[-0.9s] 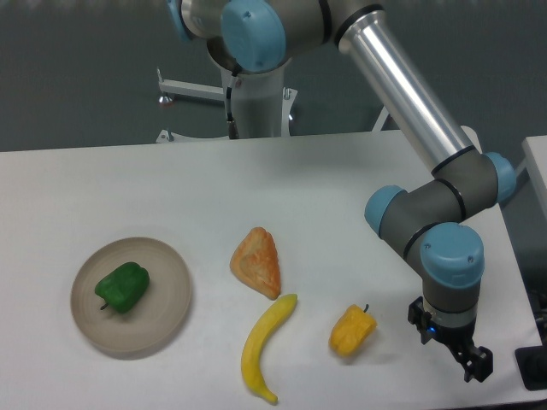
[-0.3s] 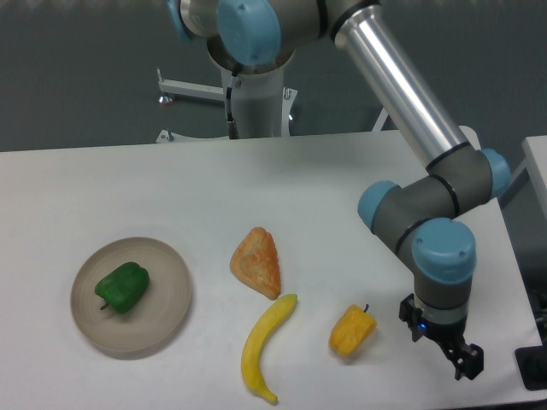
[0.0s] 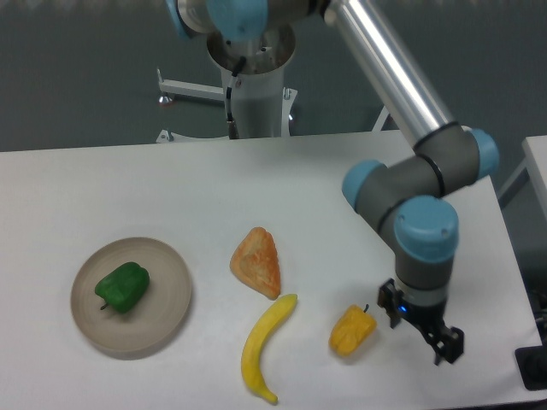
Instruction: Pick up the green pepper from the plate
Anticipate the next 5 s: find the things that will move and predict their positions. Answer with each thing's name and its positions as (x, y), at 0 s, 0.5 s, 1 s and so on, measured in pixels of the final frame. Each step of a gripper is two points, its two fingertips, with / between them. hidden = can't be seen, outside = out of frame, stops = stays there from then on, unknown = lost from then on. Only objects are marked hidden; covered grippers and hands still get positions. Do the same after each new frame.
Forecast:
green bell pepper: (122, 287) (122, 287) (122, 287) (122, 287) (122, 287) (122, 287) (122, 287) (119, 288) (137, 290) (217, 290) (279, 286)
gripper: (439, 361)/(397, 326) (364, 299)/(319, 275) (259, 277)/(212, 262) (185, 275)/(139, 260) (156, 279)/(113, 260) (149, 280)/(107, 261) (146, 285)/(106, 265) (135, 283)/(116, 273) (132, 284)/(115, 275) (235, 286)/(217, 276) (331, 278)/(313, 267)

